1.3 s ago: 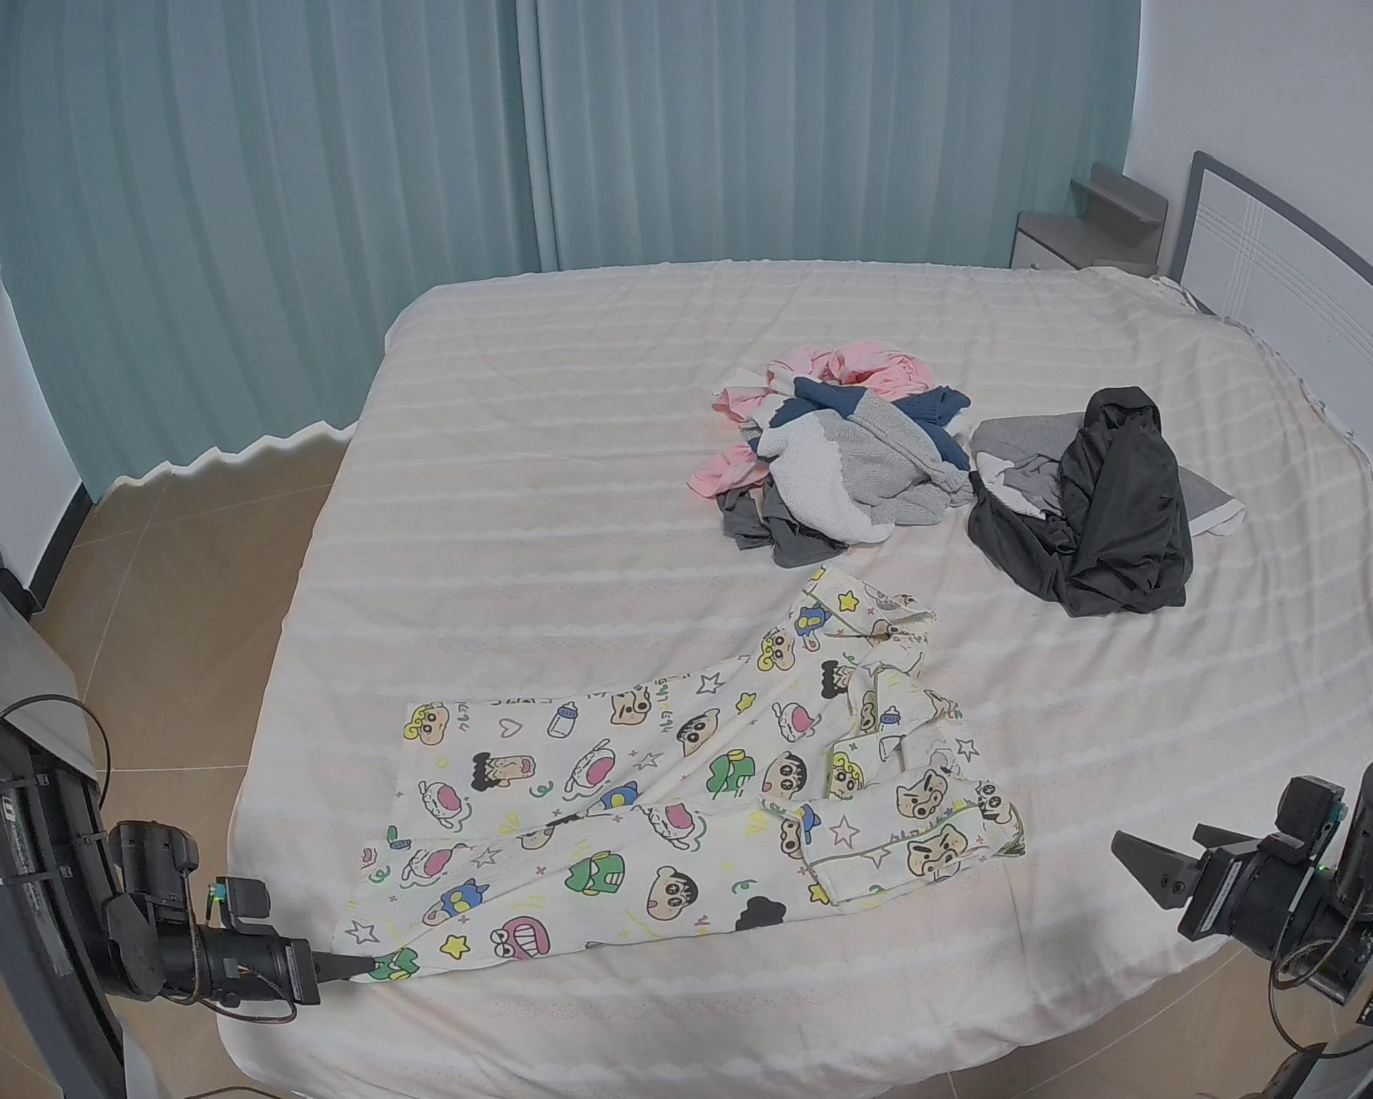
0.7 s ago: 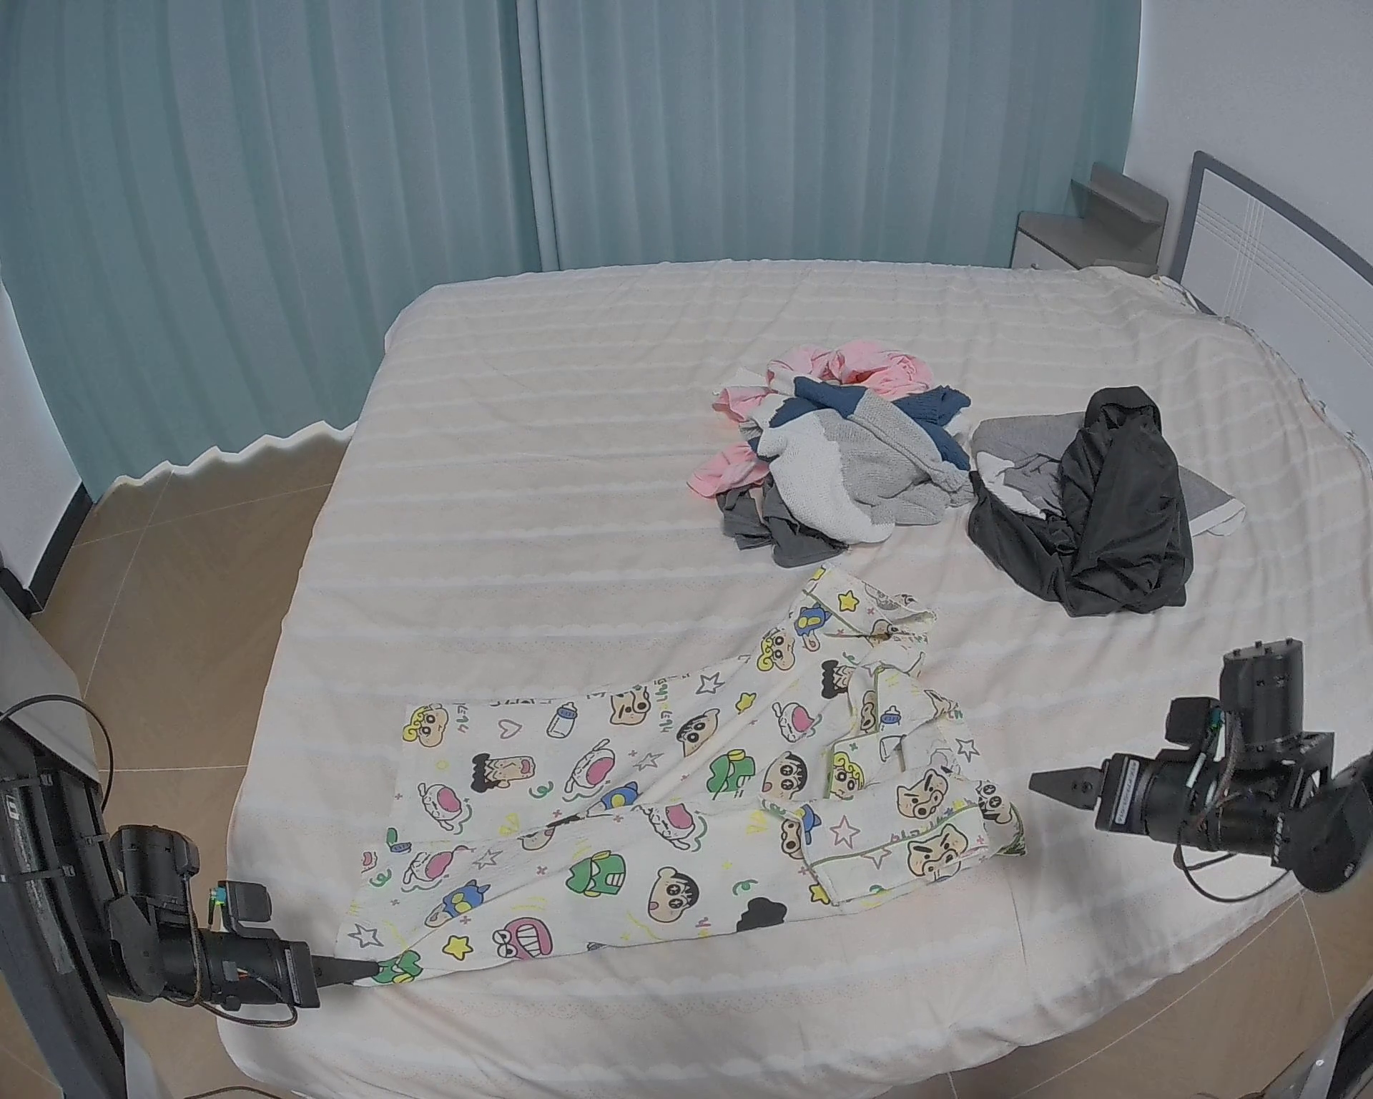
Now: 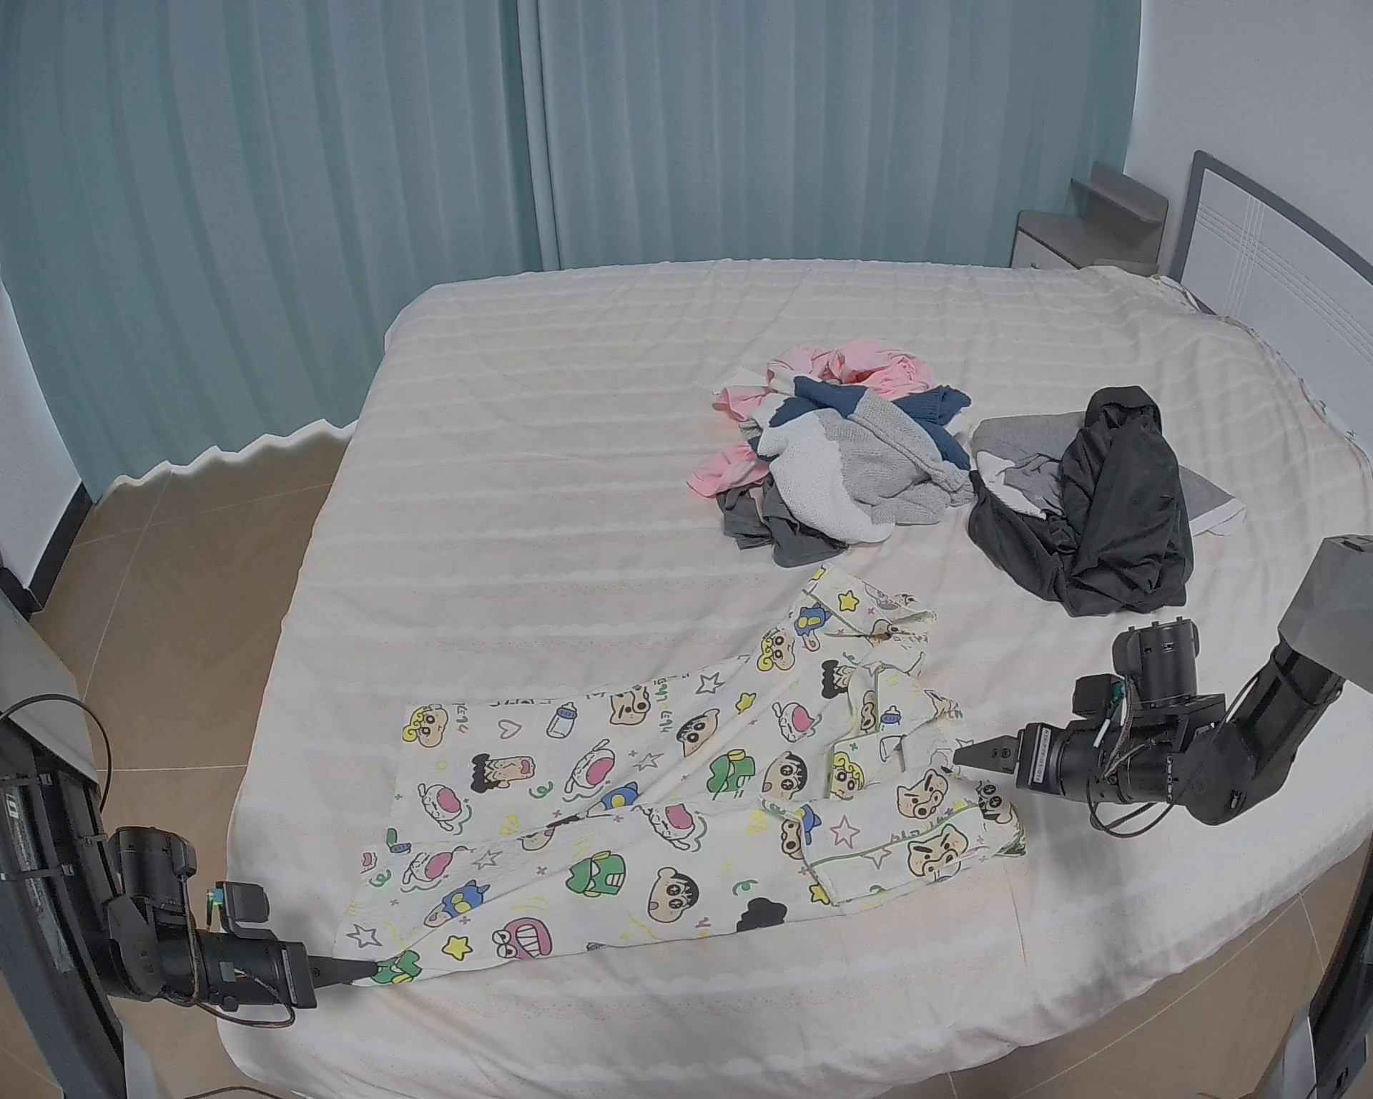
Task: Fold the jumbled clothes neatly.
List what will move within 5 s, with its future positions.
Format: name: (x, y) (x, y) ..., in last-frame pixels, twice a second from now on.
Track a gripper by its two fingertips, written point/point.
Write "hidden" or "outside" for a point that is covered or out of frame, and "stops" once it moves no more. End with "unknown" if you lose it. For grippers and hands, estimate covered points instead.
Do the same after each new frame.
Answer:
white cartoon-print pajama shirt: (699, 792) (699, 794) (698, 795) (697, 799) (695, 811) (695, 816) (695, 819) (695, 832) (699, 891) (699, 904) (699, 904)
robot's left gripper: (368, 967)/(370, 967) (367, 966)/(370, 967) (368, 967)/(370, 967) (355, 959)/(357, 959) (345, 970)/(347, 970) (344, 977)/(351, 979) (320, 954)/(359, 963) (299, 898)/(327, 879) (286, 873)/(324, 859) (308, 786)/(369, 773) (371, 793)/(434, 780)
robot's right gripper: (955, 746)/(1024, 763) (915, 767)/(987, 777) (947, 789)/(951, 790) (963, 815)/(967, 816) (978, 829)/(982, 829) (976, 834)/(983, 835) (962, 827)/(1033, 838) (994, 810)/(1063, 824) (994, 795)/(1064, 808) (972, 793)/(1044, 803) (950, 793)/(1027, 799)

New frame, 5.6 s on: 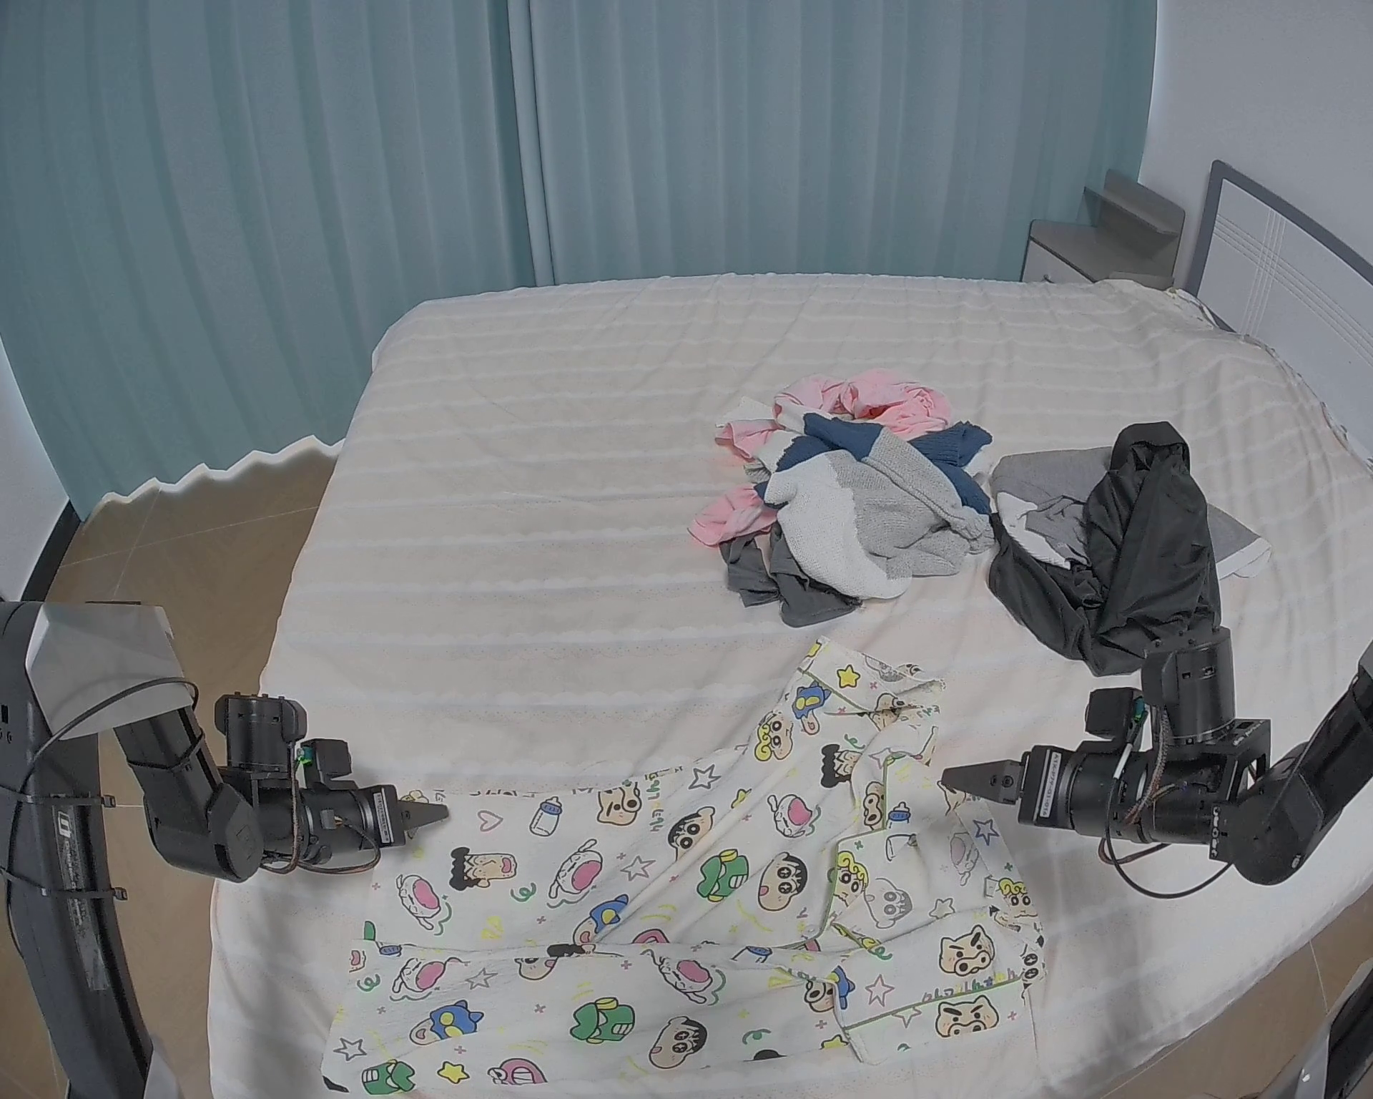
white cartoon-print pajama shirt: (699, 904) (695, 895) (692, 892) (691, 888) (688, 883) (684, 879) (682, 878) (683, 876) (683, 871) (685, 872) (690, 881)
robot's left gripper: (408, 814)/(441, 808) (401, 772)/(403, 772) (379, 739)/(382, 738) (377, 744)/(380, 743) (373, 733)/(375, 731) (351, 701)/(353, 700) (348, 701)/(350, 700) (350, 706)/(352, 705) (344, 688)/(346, 687) (322, 654)/(324, 653) (318, 702)/(320, 700)
robot's right gripper: (945, 765)/(1021, 780) (919, 700)/(994, 724) (857, 670)/(931, 696) (825, 592)/(899, 621) (852, 601)/(926, 629) (875, 663)/(949, 689) (830, 688)/(901, 708) (875, 677)/(879, 678) (885, 663)/(888, 664) (896, 659)/(899, 661) (912, 694)/(915, 694)

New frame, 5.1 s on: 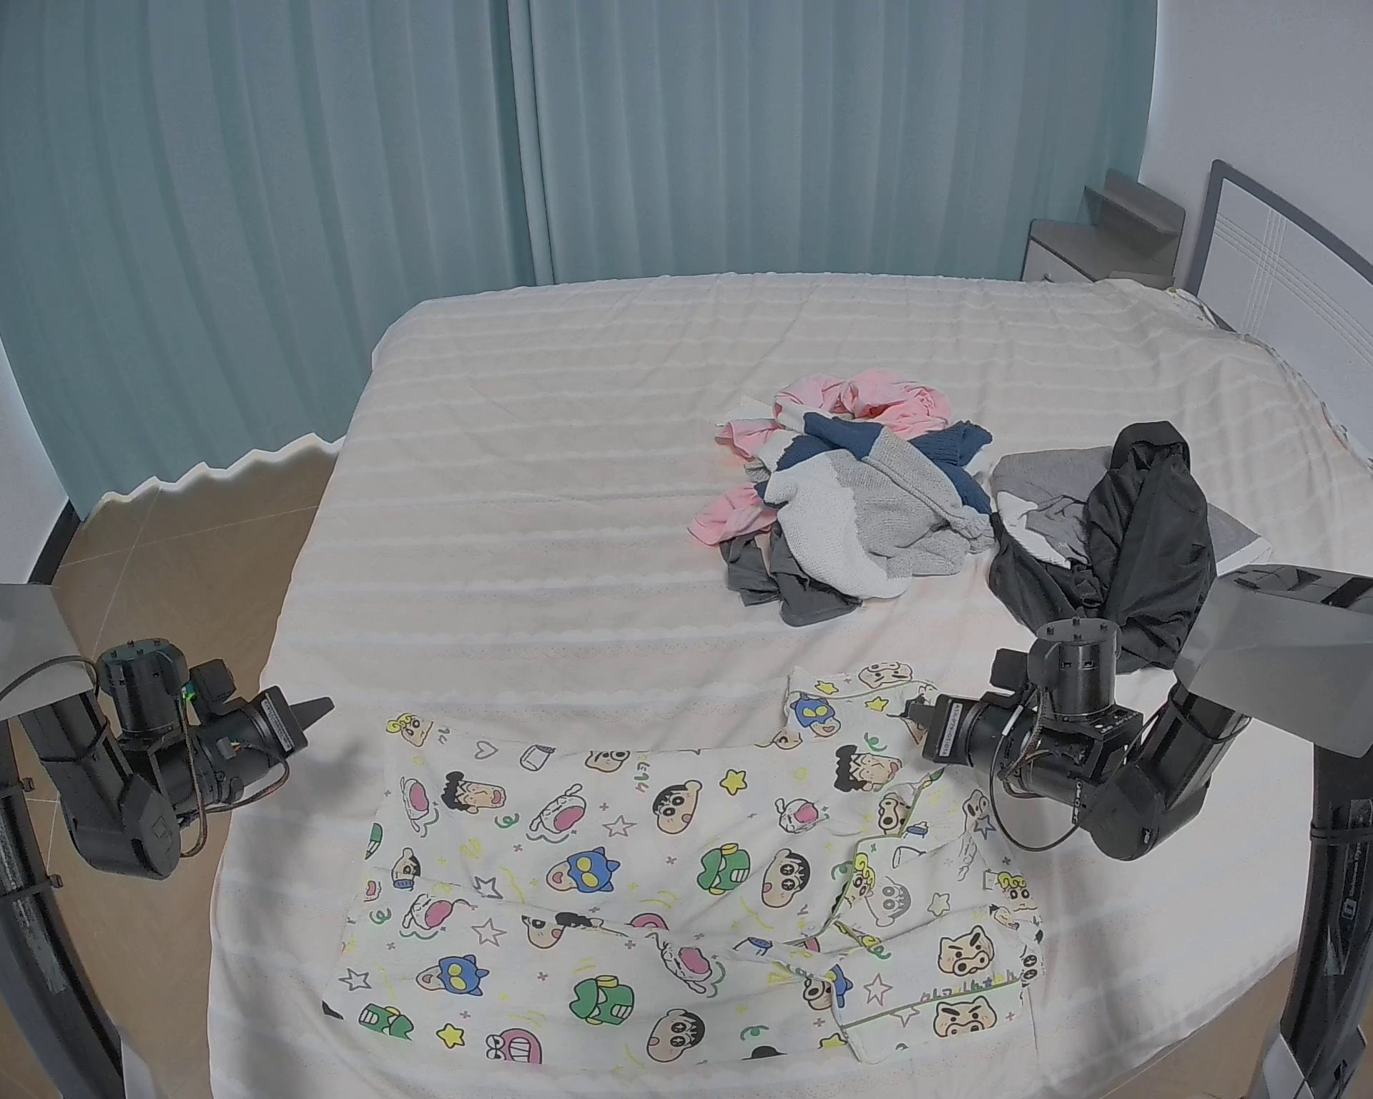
white cartoon-print pajama shirt: (691, 882) (691, 884) (691, 884) (690, 884) (689, 884) (687, 887) (685, 890) (683, 892) (689, 922) (694, 941) (697, 951)
robot's left gripper: (319, 702)/(322, 701) (343, 717)/(386, 680) (389, 743)/(445, 709) (403, 756)/(461, 730) (423, 752)/(425, 751) (388, 718)/(390, 717) (364, 702)/(366, 700) (354, 729)/(357, 729) (362, 807)/(365, 807) (374, 866)/(377, 866) (380, 894)/(388, 893)
robot's right gripper: (912, 698)/(915, 699) (899, 709)/(902, 709) (891, 711)/(895, 712) (887, 715)/(891, 715) (886, 710)/(890, 711) (893, 688)/(896, 689) (916, 678)/(919, 679) (917, 720)/(920, 721) (934, 791)/(937, 790) (945, 864)/(948, 862) (948, 879)/(951, 878)

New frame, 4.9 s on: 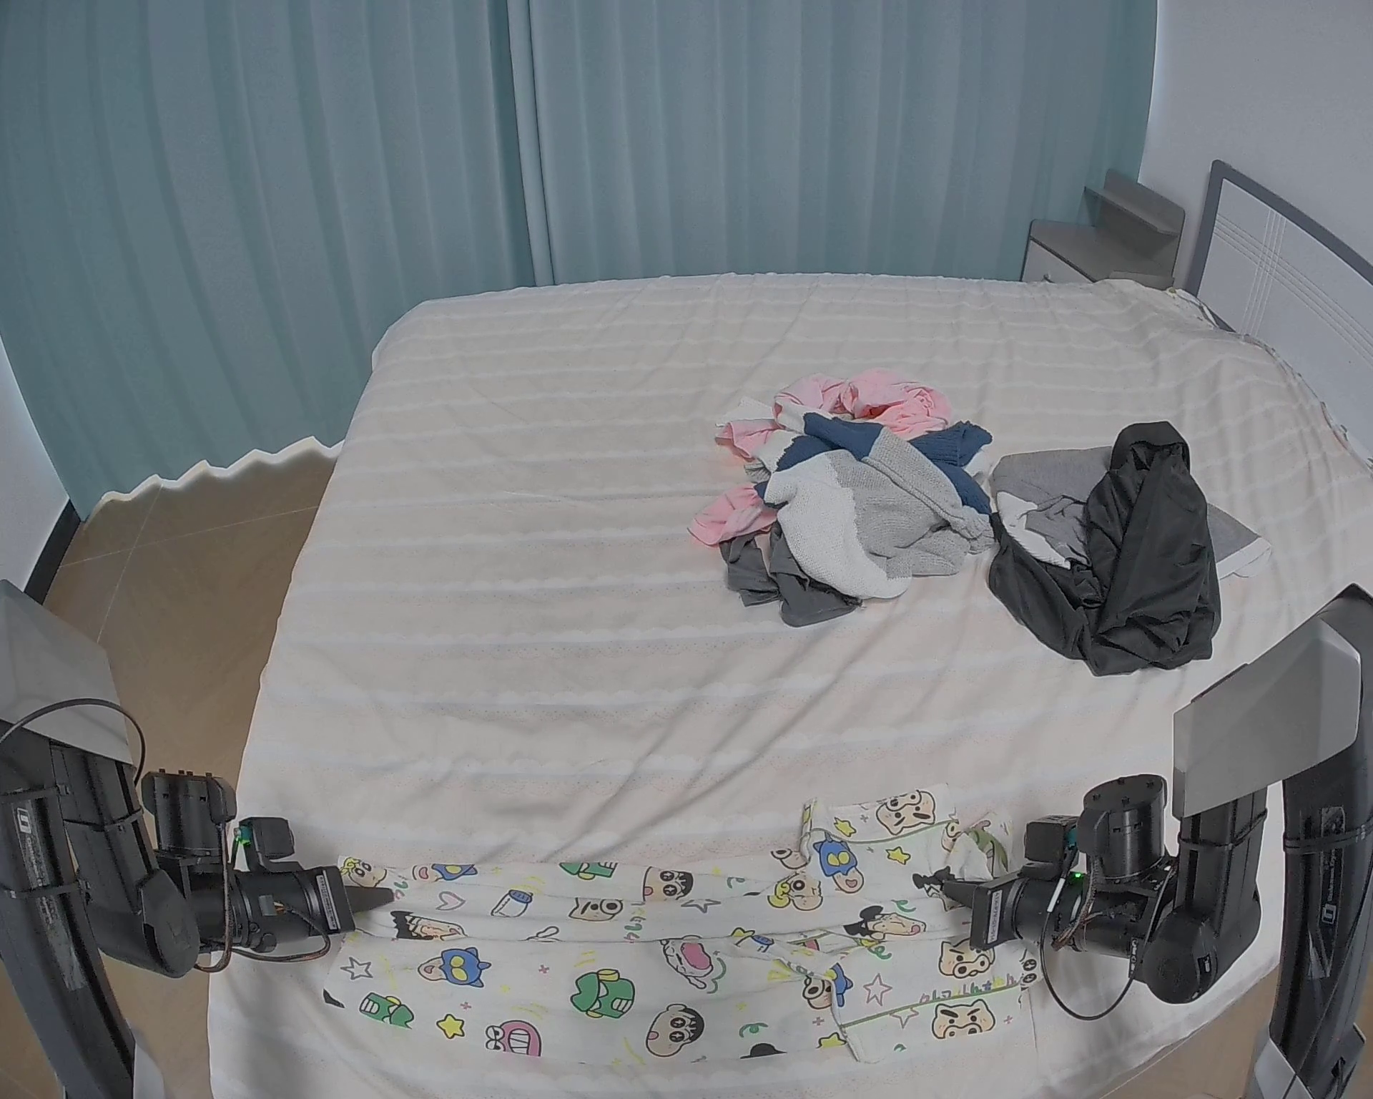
robot's left gripper: (382, 892)/(384, 891) (351, 902)/(410, 893) (292, 892)/(341, 863) (279, 850)/(274, 763) (280, 862)/(286, 795) (284, 874)/(295, 810) stops
robot's right gripper: (948, 876)/(951, 875) (923, 891)/(1000, 868) (985, 852)/(1060, 839) (988, 763)/(1060, 766) (913, 708)/(985, 730) (867, 754)/(942, 771) (858, 764)/(934, 779) (873, 774)/(948, 790) (881, 798)/(898, 800) (892, 769)/(896, 770) (901, 743)/(905, 743)

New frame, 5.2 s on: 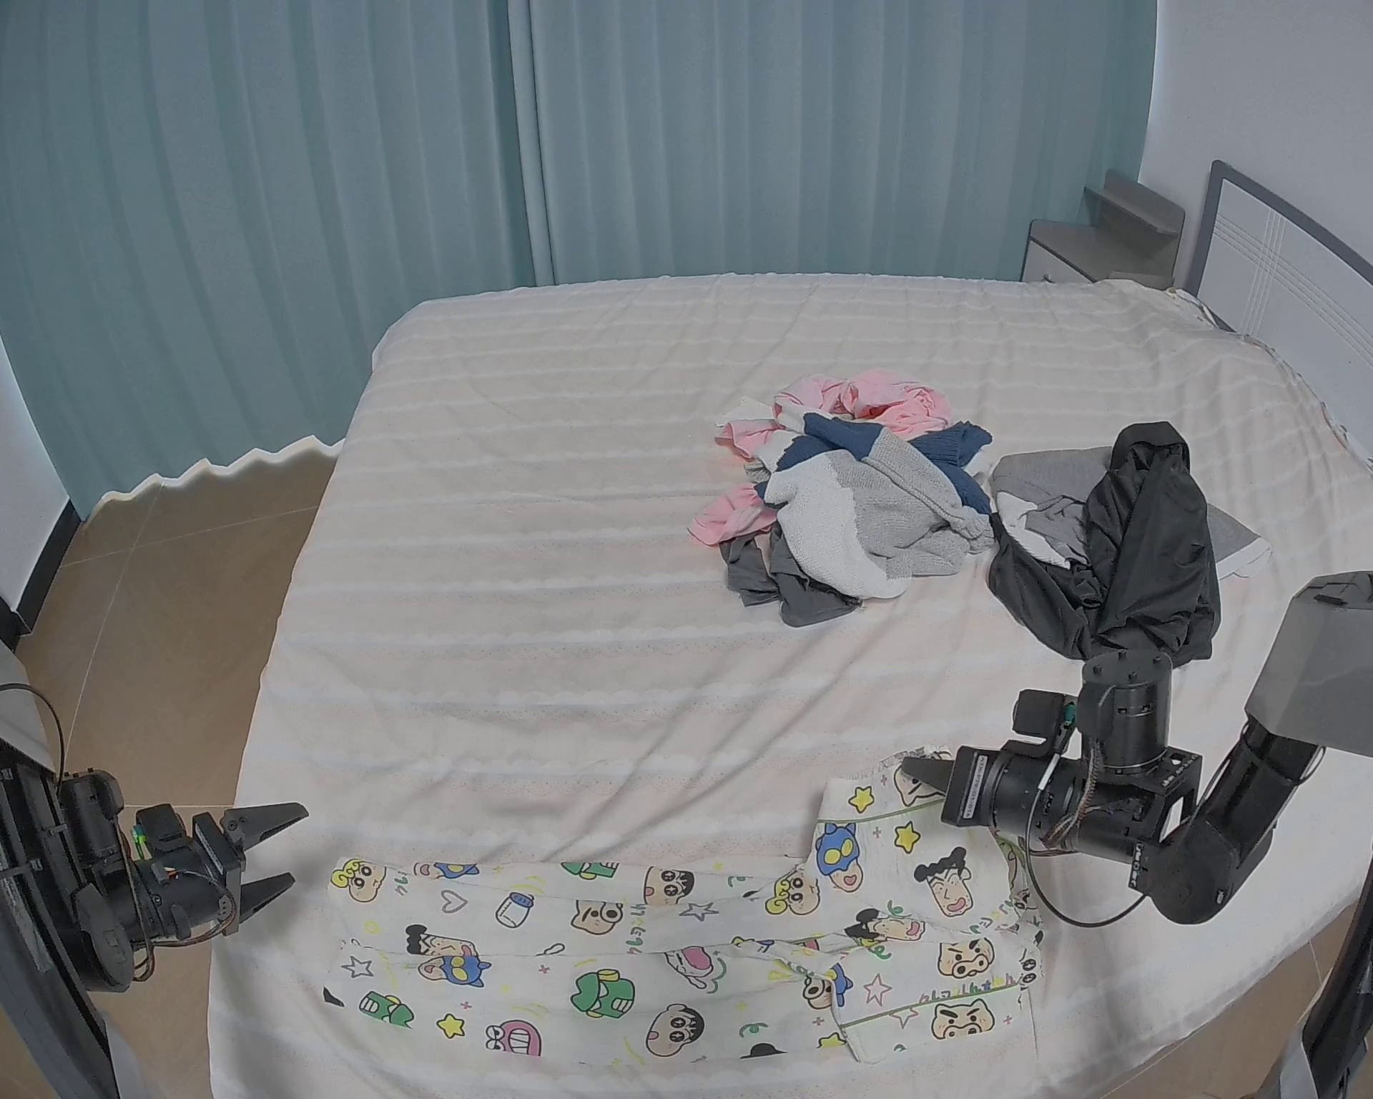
robot's left gripper: (286, 876)/(297, 813) (286, 876)/(296, 813) (286, 876)/(296, 813) (286, 876)/(296, 813) (286, 876)/(296, 813) (286, 876)/(296, 813) (286, 876)/(296, 813) (285, 876)/(296, 813) (286, 876)/(296, 813) (283, 876)/(296, 814) (270, 853)/(304, 803)
robot's right gripper: (906, 752)/(910, 752) (923, 787)/(927, 787) (913, 852)/(917, 851) (921, 885)/(925, 883) (913, 834)/(917, 833) (897, 810)/(908, 809) (889, 793)/(966, 787) (850, 812)/(930, 799) (876, 894)/(956, 882) (934, 861)/(1011, 857) (1088, 731)/(1161, 741)

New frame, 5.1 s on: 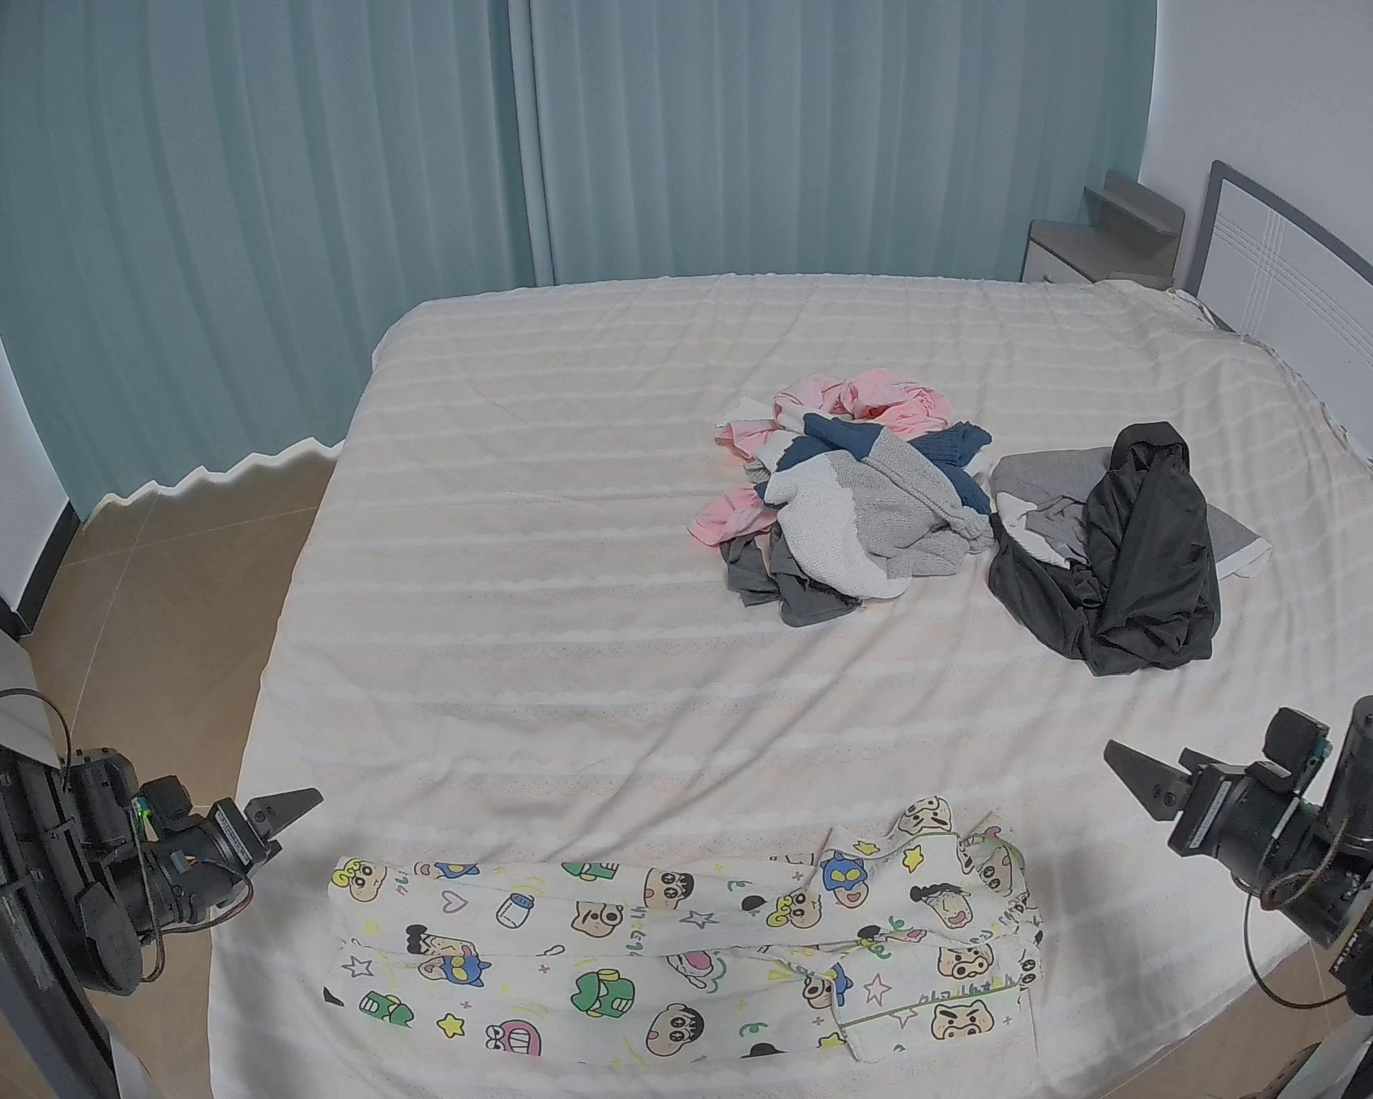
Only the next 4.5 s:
white cartoon-print pajama shirt: (695, 955) (693, 891) (693, 874) (693, 872) (693, 872) (693, 872) (693, 872) (684, 871) (643, 867) (573, 863)
robot's left gripper: (273, 844)/(310, 797) (254, 797)/(321, 787) (290, 837)/(359, 822) (329, 793)/(402, 795) (344, 834)/(417, 844) (353, 849)/(428, 861) (381, 863)/(433, 873) (385, 865)/(390, 865) (331, 843)/(335, 843) (244, 817)/(248, 816)
robot's right gripper: (1114, 736)/(1185, 746) (1214, 786)/(1275, 776) (1297, 731)/(1331, 716) (1292, 743)/(1327, 714) stops

